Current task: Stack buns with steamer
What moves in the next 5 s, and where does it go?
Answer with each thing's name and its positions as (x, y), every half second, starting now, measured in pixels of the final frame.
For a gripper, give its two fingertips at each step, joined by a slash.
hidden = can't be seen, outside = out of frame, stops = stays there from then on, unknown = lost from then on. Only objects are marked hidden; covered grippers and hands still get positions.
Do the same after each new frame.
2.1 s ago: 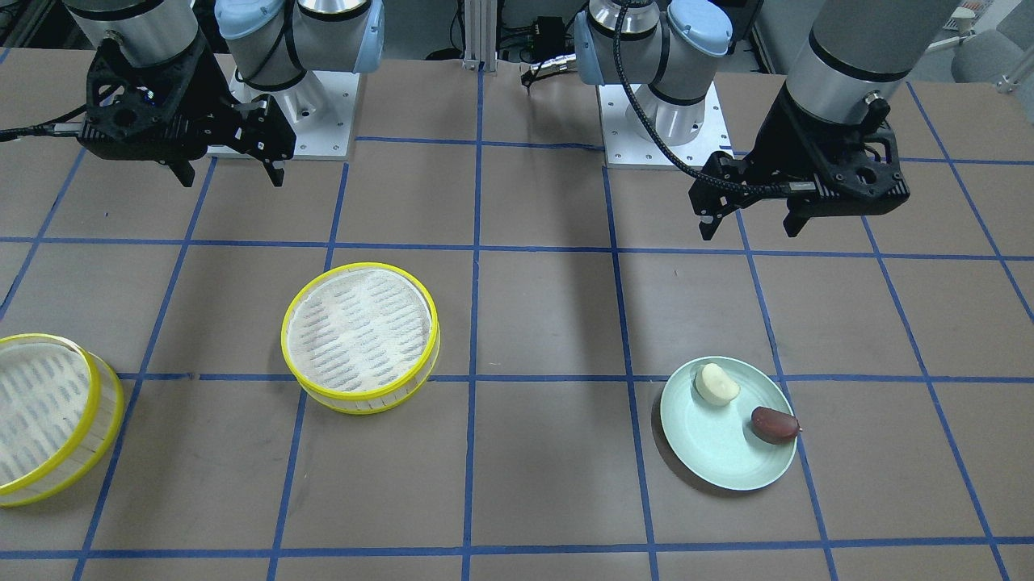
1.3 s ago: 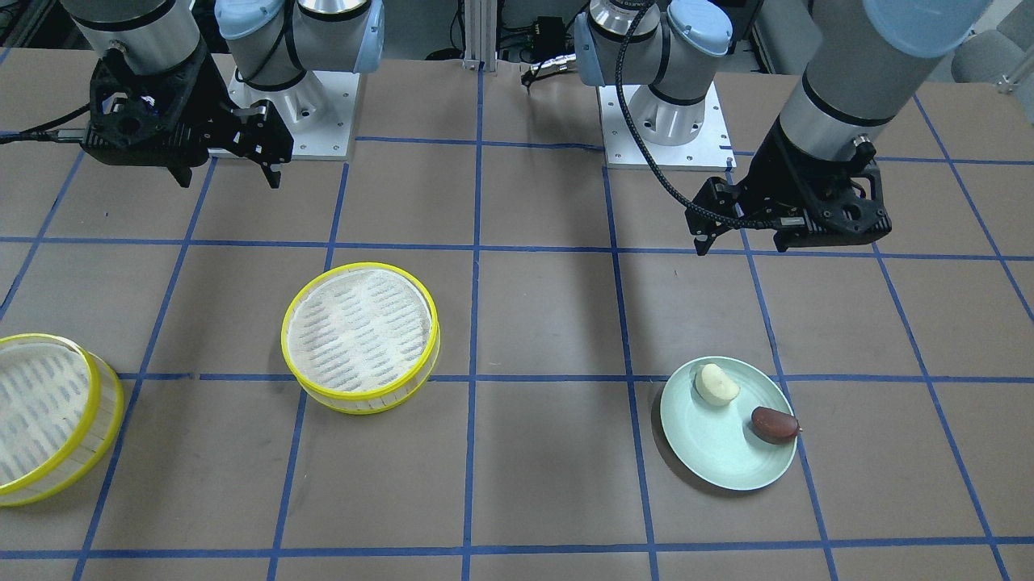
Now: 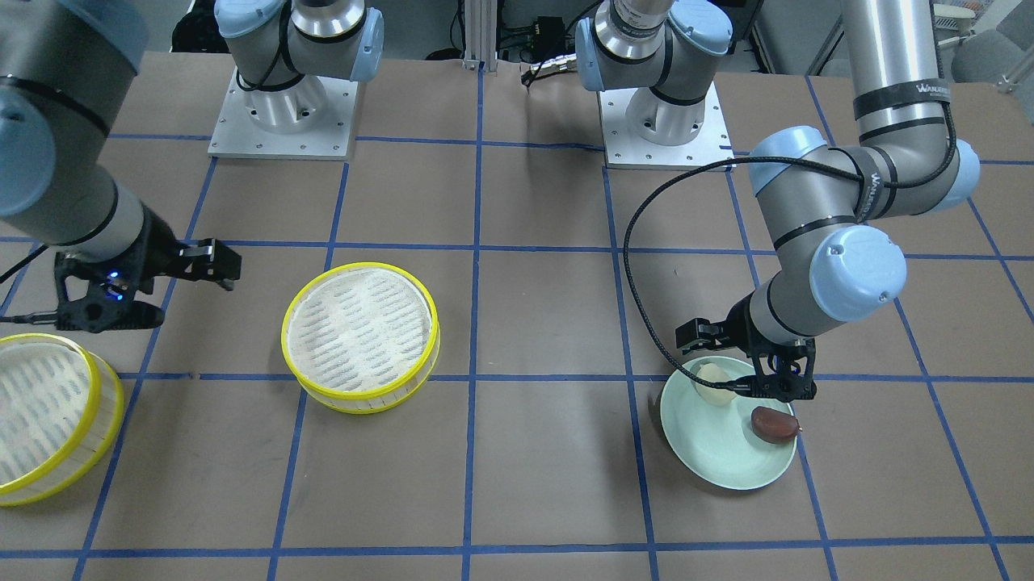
white bun: (716, 384) (716, 384) (716, 384) (716, 385) (717, 387) (718, 389) (655, 376) (490, 338) (418, 315) (407, 317) (403, 324)
yellow steamer tray with liner: (39, 418) (39, 418) (39, 418) (37, 408) (33, 388) (28, 367) (30, 350) (39, 338) (56, 327) (117, 302) (201, 285)
robot's left gripper: (743, 351)/(685, 349) (744, 376)/(690, 379) (735, 389)/(683, 392) (743, 381)/(691, 387) (733, 384)/(693, 389) (725, 386)/(715, 387) (657, 375)/(650, 375) (478, 331)/(473, 331) (405, 308)/(400, 308) (416, 306)/(390, 306) (431, 304)/(373, 304)
robot's right gripper: (227, 281)/(154, 284) (90, 363)/(10, 379) outside outside outside outside outside outside outside (20, 313)/(13, 315) (137, 283)/(131, 283)

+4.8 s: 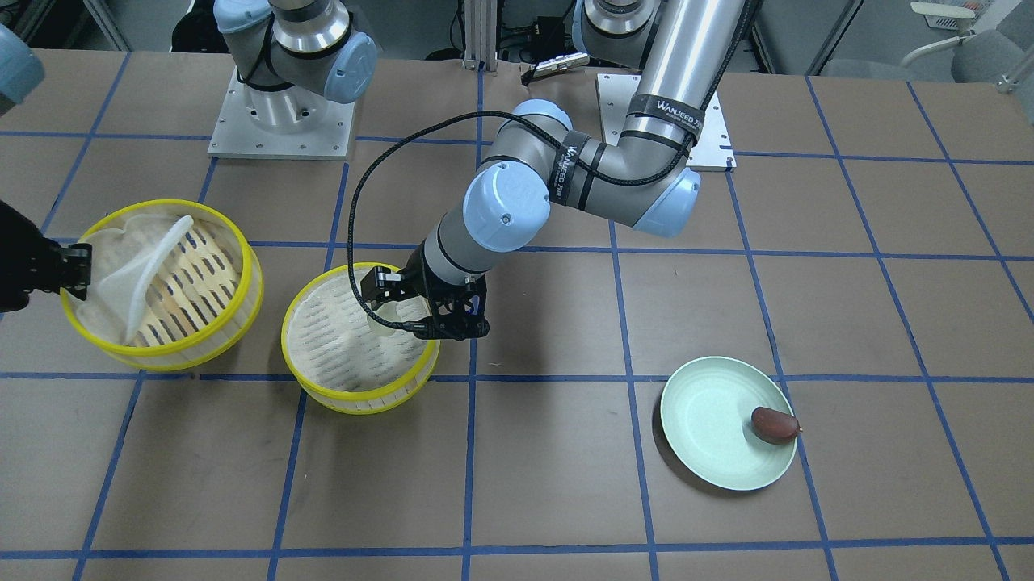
brown bun: (774, 424) (774, 424) (774, 424) (774, 424) (774, 424) (774, 425) (775, 427) (776, 430) (781, 431) (769, 430) (696, 417)
yellow steamer tray with liner: (163, 284) (245, 285) (306, 288) (323, 297) (341, 305) (354, 312) stops
robot's left gripper: (427, 304)/(376, 304) (447, 310)/(387, 311) (609, 352)/(543, 355) (768, 370)/(705, 375) (781, 374)/(722, 380) (773, 382)/(717, 389) (788, 391)/(734, 401) (782, 402)/(746, 409) (767, 409)/(766, 409) (770, 407)/(769, 407) (675, 391)/(674, 391)
robot's right gripper: (85, 293)/(78, 294) (172, 279)/(166, 279) (249, 292)/(243, 292) (274, 319)/(267, 319) (281, 319)/(275, 320) (282, 320)/(276, 321) (282, 322)/(276, 323) (282, 327)/(275, 328) (283, 329)/(261, 332) (266, 293)/(188, 302) (228, 215)/(135, 218)

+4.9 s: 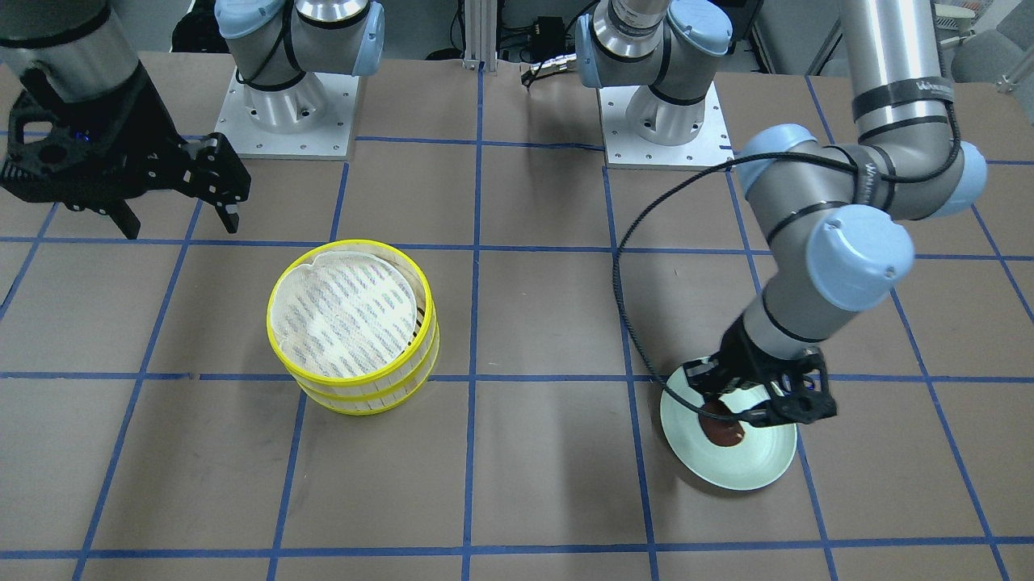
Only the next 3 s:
brown bun: (721, 426) (588, 378) (455, 330) (385, 308) stops
robot's left gripper: (706, 397)/(705, 397) (521, 352)/(520, 352) (405, 299)/(404, 299) (369, 267)/(361, 267) (453, 293)/(393, 297) (633, 313)/(565, 321) (757, 300)/(688, 310)
robot's right gripper: (233, 227)/(142, 233) (228, 201)/(136, 202) stops

